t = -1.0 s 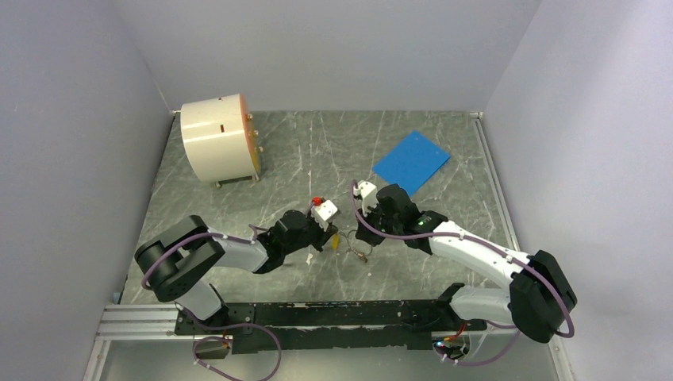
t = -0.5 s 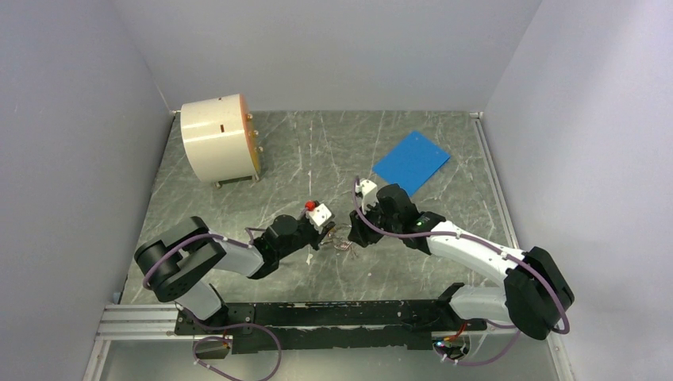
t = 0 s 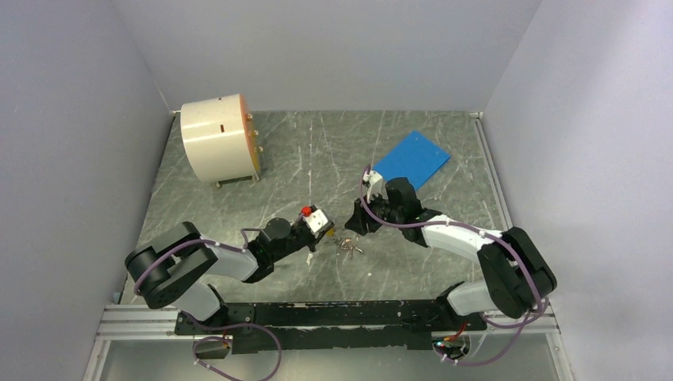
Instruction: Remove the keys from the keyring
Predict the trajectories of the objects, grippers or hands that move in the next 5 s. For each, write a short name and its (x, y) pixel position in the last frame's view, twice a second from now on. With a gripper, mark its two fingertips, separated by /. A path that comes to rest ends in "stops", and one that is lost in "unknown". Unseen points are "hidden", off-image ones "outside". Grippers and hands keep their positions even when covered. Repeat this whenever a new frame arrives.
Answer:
key with yellow tag: (331, 232) (337, 234) (336, 239) (337, 244) (337, 247) (338, 245) (339, 244) (338, 242) (339, 239) stops
robot's left gripper: (334, 224)/(334, 224) (338, 226)/(338, 226) (340, 233)/(340, 233) (342, 240)/(342, 240) (343, 241)/(343, 241) (344, 239)/(344, 239) (345, 238)/(345, 238) (345, 238)/(345, 238) (342, 232)/(342, 232) stops
robot's right gripper: (345, 225)/(352, 219) (343, 233)/(348, 224) (347, 233)/(353, 218) (345, 243)/(348, 229) (341, 247)/(342, 239) (340, 246)/(341, 240) (341, 243)/(341, 241) (341, 240)/(342, 238) (345, 230)/(346, 228) stops

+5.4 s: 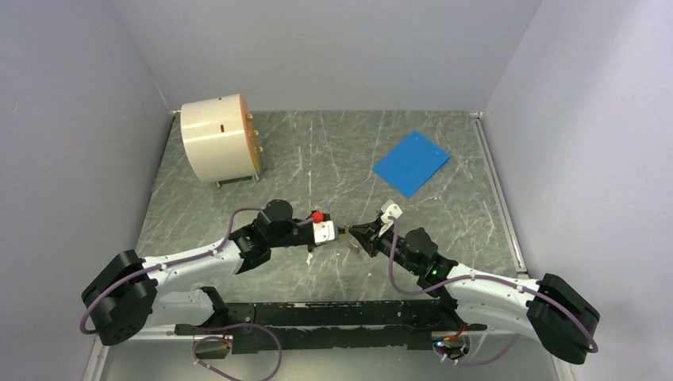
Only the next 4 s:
metal keyring with clips: (351, 241) (352, 241) (355, 235) (365, 229) (373, 228) (374, 228) (386, 225) stops
key with yellow tag: (343, 235) (343, 234) hidden hidden (303, 227) (303, 238) stops
robot's left gripper: (345, 232)/(345, 232) (348, 234)/(348, 234) (349, 244)/(349, 244) (339, 230)/(339, 230) (303, 219)/(303, 219) (285, 221)/(299, 225) (260, 204)/(284, 204) (222, 204)/(253, 202) (184, 213)/(216, 209)
robot's right gripper: (351, 227)/(352, 226) (352, 227)/(353, 226) (355, 220)/(356, 219) (366, 216)/(367, 215) (374, 214)/(375, 213) (378, 214)/(380, 213) (399, 213)/(402, 213) (405, 207)/(427, 215) (456, 187)/(482, 206)

